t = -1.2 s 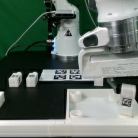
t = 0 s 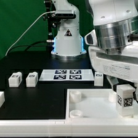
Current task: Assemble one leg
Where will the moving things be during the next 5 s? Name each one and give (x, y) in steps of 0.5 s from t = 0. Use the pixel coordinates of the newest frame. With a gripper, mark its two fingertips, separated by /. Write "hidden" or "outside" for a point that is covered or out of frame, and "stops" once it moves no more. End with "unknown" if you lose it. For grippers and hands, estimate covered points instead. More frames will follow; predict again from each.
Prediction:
gripper: (119, 92)/(137, 98) (114, 95)/outside (113, 97)/outside (119, 95)/(132, 96) (119, 95)/(126, 99) (127, 94)/(129, 99) (120, 92)/outside (115, 94)/outside (119, 95)/outside (122, 94)/(134, 97) (130, 93)/(134, 98)

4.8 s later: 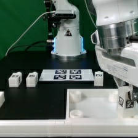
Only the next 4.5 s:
white table leg with tags: (126, 102) (125, 102) (126, 102) (126, 102) (125, 101) (124, 101) (125, 102) (124, 102) (123, 102) (123, 102)
gripper: (125, 94)/(133, 98) (131, 93)/(135, 98) (119, 92)/outside (113, 95)/outside (113, 98)/(135, 96) (117, 97)/(130, 97) (119, 96)/(129, 99) (124, 95)/(125, 100) (125, 94)/(123, 101) (125, 85)/(129, 95)

